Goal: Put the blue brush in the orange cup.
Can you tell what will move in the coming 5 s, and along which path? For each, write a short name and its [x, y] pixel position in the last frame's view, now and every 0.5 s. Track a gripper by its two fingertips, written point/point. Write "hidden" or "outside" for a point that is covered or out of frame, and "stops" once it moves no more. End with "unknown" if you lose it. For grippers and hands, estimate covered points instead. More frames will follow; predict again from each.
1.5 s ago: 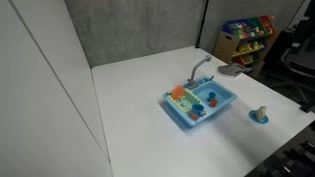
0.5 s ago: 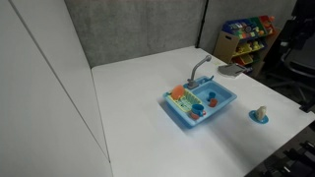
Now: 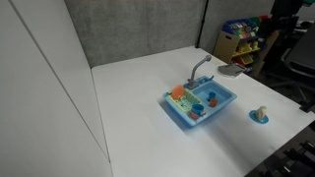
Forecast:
gripper: [278, 46]/[261, 48] [263, 51]/[245, 51] [258, 57]/[239, 58] [251, 61]/[233, 60] [243, 67]/[227, 66] [236, 70]/[221, 69] [235, 71]/[220, 69] [231, 71]/[217, 69] [227, 75]/[213, 72] [224, 77]/[211, 74] [222, 79]/[210, 76]

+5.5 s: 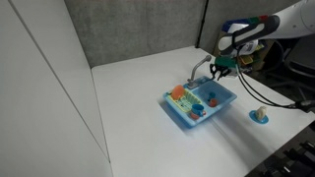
blue brush: [208, 80] [208, 80] [207, 76] [207, 73] [217, 71] [230, 70] [240, 69] [247, 69] [244, 75] [235, 80] [231, 82]
gripper: [218, 80]/[213, 79] [214, 78]/[213, 77] [212, 75]/[212, 75] [213, 69]/[212, 69] [219, 67]/[218, 67] [236, 66]/[235, 66] [251, 62]/[250, 62] [255, 63]/[253, 63] [251, 68]/[250, 68] [242, 74]/[241, 74] [238, 76]/[237, 76]

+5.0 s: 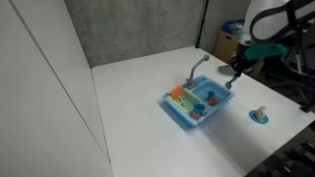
blue brush: [231, 82] [228, 84] [224, 85] [222, 89] [220, 92] [220, 94] [219, 95] stops
gripper: [238, 76]/[237, 76] [237, 77]/[236, 77] [231, 79]/[230, 79] [228, 83]/[227, 83] [227, 86]/[226, 87] [226, 88]/[225, 88] [226, 89]/[225, 89] stops

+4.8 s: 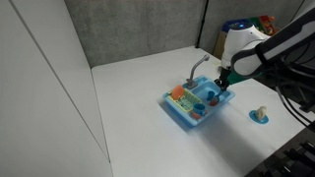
gripper: [224, 90]/[224, 90] [223, 89]/[222, 90] [222, 90]/[221, 90] [224, 90]/[220, 91] [228, 87]/[216, 91] [230, 82]/[215, 87] [240, 76]/[224, 81] [255, 67]/[238, 71] [265, 56]/[248, 61] [278, 46]/[261, 51] [280, 44]/[265, 50]

